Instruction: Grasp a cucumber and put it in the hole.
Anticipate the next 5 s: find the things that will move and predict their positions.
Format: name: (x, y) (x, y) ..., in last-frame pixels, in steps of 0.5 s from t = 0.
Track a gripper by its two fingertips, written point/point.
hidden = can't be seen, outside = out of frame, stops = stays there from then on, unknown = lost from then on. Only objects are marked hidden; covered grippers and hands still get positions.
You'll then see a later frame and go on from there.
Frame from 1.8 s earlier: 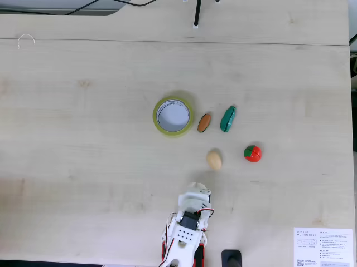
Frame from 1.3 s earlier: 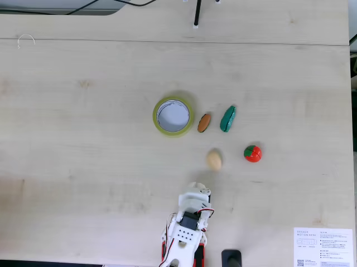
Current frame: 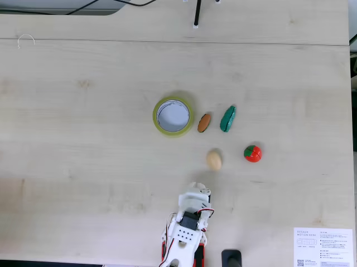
gripper: (199, 187)/(199, 187) (199, 187)/(199, 187) (203, 176)/(203, 176) (213, 148)/(213, 148) (222, 124)/(222, 124) (219, 121)/(219, 121) (222, 114)/(234, 115) (223, 114)/(250, 117) (220, 123)/(252, 126) (220, 123)/(251, 125) (221, 122)/(239, 123)

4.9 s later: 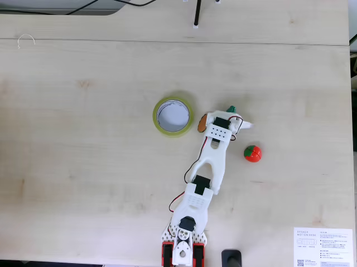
green toy cucumber: (228, 118) (227, 119) (226, 119) (231, 112) (216, 105) (167, 102) hidden hidden hidden hidden (175, 116)
gripper: (220, 122)/(242, 124) (221, 123)/(227, 123) (222, 123)/(224, 123) (230, 115)/(232, 116) (214, 108)/(216, 108) (163, 105)/(165, 104) (159, 111)/(161, 110) (174, 113)/(176, 113) (172, 110)/(203, 100) (173, 110)/(204, 100) (197, 112)/(207, 111)

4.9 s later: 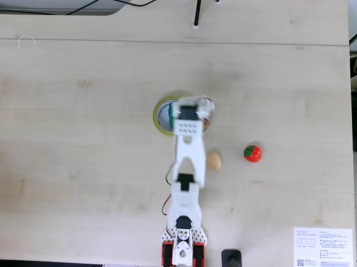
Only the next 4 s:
gripper: (190, 109)/(205, 106) (208, 137)/(210, 137) (199, 171)/(199, 171) (196, 186)/(196, 186) (197, 183)/(197, 183) (196, 186)/(196, 186) stops

